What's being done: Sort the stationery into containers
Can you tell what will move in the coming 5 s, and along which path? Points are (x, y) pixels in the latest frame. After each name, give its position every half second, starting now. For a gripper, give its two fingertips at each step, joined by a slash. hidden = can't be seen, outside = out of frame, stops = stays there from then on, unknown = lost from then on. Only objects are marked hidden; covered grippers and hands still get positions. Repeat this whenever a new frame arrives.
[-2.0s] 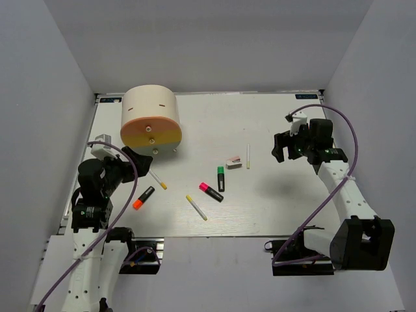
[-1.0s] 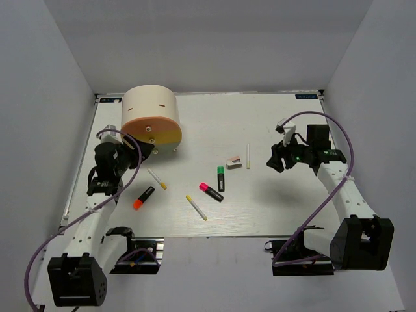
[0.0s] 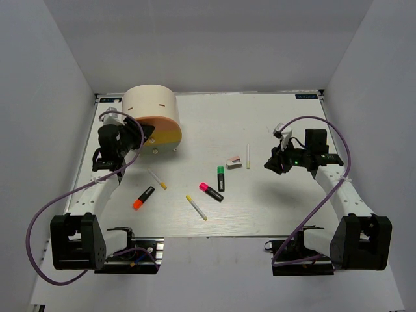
orange drawer: (151, 125) (150, 126) (150, 134) stops
small pink stapler: (234, 162) (234, 162) (234, 162) (234, 162) (234, 163) (232, 160) (222, 142) (181, 118) (153, 123) (148, 126) (151, 128)
robot's left gripper: (147, 131)/(153, 127) (148, 130)/(151, 128) (148, 144)/(151, 142) (142, 158)/(156, 149) (139, 179)/(153, 169) (142, 190)/(155, 177) (143, 192)/(155, 178) (145, 196)/(155, 180) (145, 197)/(154, 180) (144, 200)/(153, 182) (143, 209)/(145, 190)
robot's right gripper: (264, 165)/(269, 160) (263, 167)/(269, 159) (259, 171)/(268, 160) (254, 174)/(257, 156) (240, 166)/(236, 149) (234, 172)/(230, 159) (229, 159)/(228, 153) (175, 119)/(175, 111) (145, 124)/(147, 116) (144, 127)/(147, 112) (196, 95)/(198, 91)

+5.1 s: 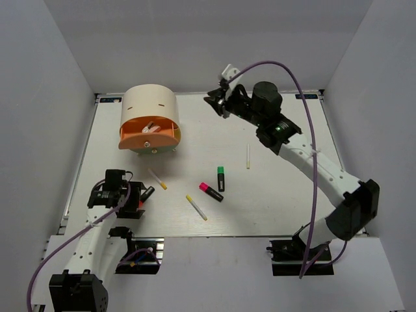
orange drawer: (150, 135) (150, 135) (150, 135) (150, 135) (149, 134) (149, 130) (149, 127) stops
robot's left gripper: (143, 210)/(144, 190) (145, 206)/(145, 190) (143, 200)/(146, 183) (144, 204)/(151, 185) (144, 207)/(151, 188) (145, 209)/(151, 189) (145, 209)/(151, 190) (145, 206)/(151, 188) (150, 168)/(155, 163) (146, 140)/(155, 136) (147, 138)/(155, 135)
robot's right gripper: (204, 98)/(207, 94) (233, 130)/(237, 126) (217, 157)/(217, 156) (170, 156)/(169, 152) (153, 149)/(154, 146) (153, 136)/(154, 134) (153, 130)/(154, 128) (156, 139)/(157, 135) (190, 143)/(191, 142) (229, 155)/(233, 151) (233, 153)/(236, 149)

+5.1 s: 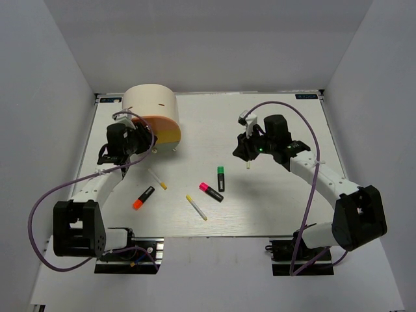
green-capped black highlighter: (221, 179) (221, 179) (221, 179) (221, 179) (221, 179) (223, 180) (217, 164) (188, 133) (163, 127) (164, 138) hidden
robot's left gripper: (148, 140)/(156, 137) (151, 141)/(156, 140) (151, 149)/(155, 148) (147, 160)/(158, 155) (140, 169)/(155, 160) (144, 187)/(154, 171) (149, 191)/(153, 180) (150, 202)/(153, 187) (149, 208)/(152, 190) (147, 208)/(148, 187) (147, 208)/(144, 189)
robot's right gripper: (233, 153)/(236, 150) (233, 153)/(237, 150) (230, 162)/(238, 153) (227, 172)/(235, 166) (218, 178)/(228, 173) (218, 172)/(223, 170) (214, 164)/(215, 163) (182, 121)/(183, 119) (152, 119)/(152, 117) (154, 134)/(154, 124) (186, 148)/(188, 136)

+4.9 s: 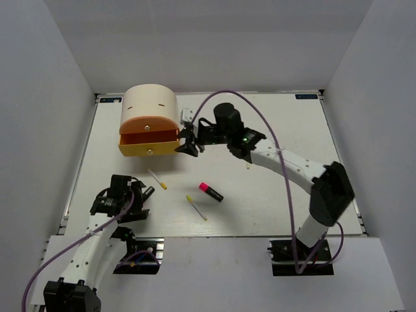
orange-capped black highlighter: (144, 198) (144, 198) (145, 198) (147, 198) (148, 181) (149, 148) (148, 130) (148, 130) (150, 135) stops
robot's left gripper: (147, 209)/(144, 188) (147, 208)/(143, 193) (149, 206)/(146, 192) (153, 202)/(151, 195) (149, 188)/(150, 181) (155, 153)/(157, 147) (155, 135)/(156, 129) (155, 137)/(156, 128) (156, 139)/(157, 126) (154, 168)/(160, 155) (147, 186)/(157, 173)
robot's right gripper: (174, 148)/(176, 137) (209, 165)/(212, 154) (218, 168)/(221, 157) (222, 170)/(226, 159) (227, 176)/(228, 173) (230, 185)/(231, 181) (230, 189)/(233, 180) (230, 190)/(233, 178) (228, 192)/(232, 181) (209, 182)/(213, 172) (206, 195)/(212, 183)

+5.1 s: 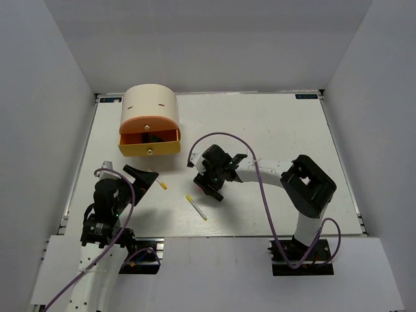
pink-capped black highlighter: (211, 192) (216, 188) (186, 149) (167, 139) (163, 138) (162, 137) (162, 135) (162, 134) hidden hidden hidden
robot's left gripper: (147, 186)/(157, 174) (144, 189)/(154, 175) (146, 189)/(156, 176) (148, 189)/(158, 176) (149, 184)/(159, 171) (152, 176)/(160, 165) (153, 157)/(160, 150) (154, 150)/(160, 144) (150, 144)/(157, 137) (150, 143)/(157, 135) (150, 156)/(157, 147)
robot's right gripper: (206, 193)/(211, 183) (211, 189)/(213, 184) (180, 150)/(181, 143) (159, 139)/(159, 132) (155, 140)/(155, 133) (159, 137)/(160, 129) (196, 132)/(196, 132) (221, 144)/(221, 144) (229, 153)/(230, 153) (232, 156)/(233, 154) (234, 162)/(235, 160)

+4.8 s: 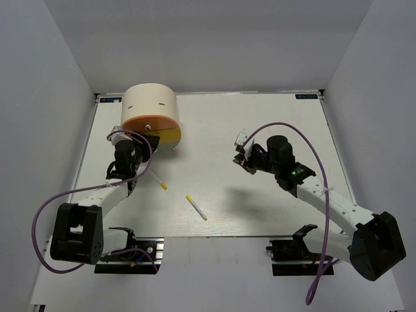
white pen with pale tip: (248, 156) (248, 156) (248, 156) (248, 156) (248, 156) (248, 156) (248, 156) (248, 156) (248, 156) (248, 156) (231, 148)
robot's left gripper: (151, 145)/(157, 137) (151, 157)/(156, 149) (154, 156)/(158, 149) (154, 153)/(157, 147) (154, 149)/(156, 145) (153, 155)/(154, 152) (149, 167)/(153, 160) (143, 167)/(151, 156) (139, 187)/(149, 176) (139, 193)/(149, 181) (143, 190)/(153, 179)
robot's right gripper: (233, 160)/(234, 157) (234, 164)/(235, 162) (236, 164)/(237, 162) (237, 163)/(238, 161) (237, 163)/(239, 161) (238, 168)/(244, 161) (239, 160)/(246, 156) (246, 159)/(251, 158) (248, 157)/(253, 156) (247, 155)/(250, 154) (232, 151)/(233, 151)

